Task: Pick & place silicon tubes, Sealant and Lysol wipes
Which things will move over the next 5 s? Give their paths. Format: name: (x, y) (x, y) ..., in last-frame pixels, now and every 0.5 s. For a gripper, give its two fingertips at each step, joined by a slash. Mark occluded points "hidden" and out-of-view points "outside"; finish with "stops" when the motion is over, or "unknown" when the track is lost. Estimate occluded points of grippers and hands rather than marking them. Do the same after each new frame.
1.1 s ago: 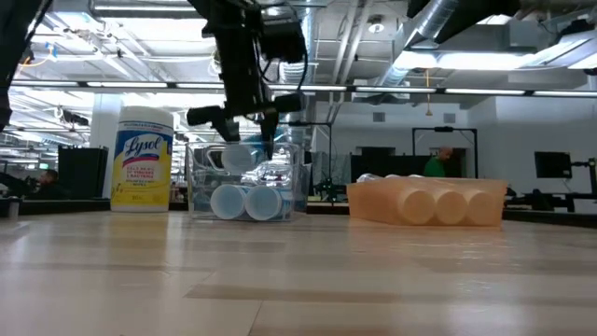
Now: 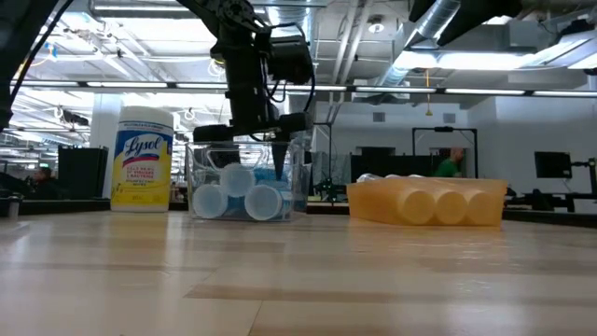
robot's left gripper: (242, 182)/(277, 179) (236, 85)/(265, 68) outside (230, 41)/(244, 2) (212, 53)/(224, 22) (165, 47)/(172, 19) (156, 106)/(162, 78) (153, 123)/(162, 89) (162, 82)/(147, 47) (165, 98)/(152, 66) (164, 104)/(151, 73)
robot's right gripper: (414, 24)/(438, 46) (439, 12)/(454, 34) outside outside/(503, 14) outside/(519, 10) outside/(524, 20) outside/(525, 15) outside outside/(533, 3) outside/(537, 35) outside/(530, 49)

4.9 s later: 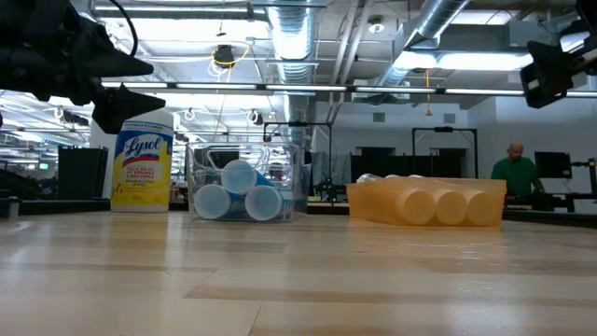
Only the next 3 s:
robot's left gripper: (164, 101)/(151, 71) (161, 115)/(150, 85) stops

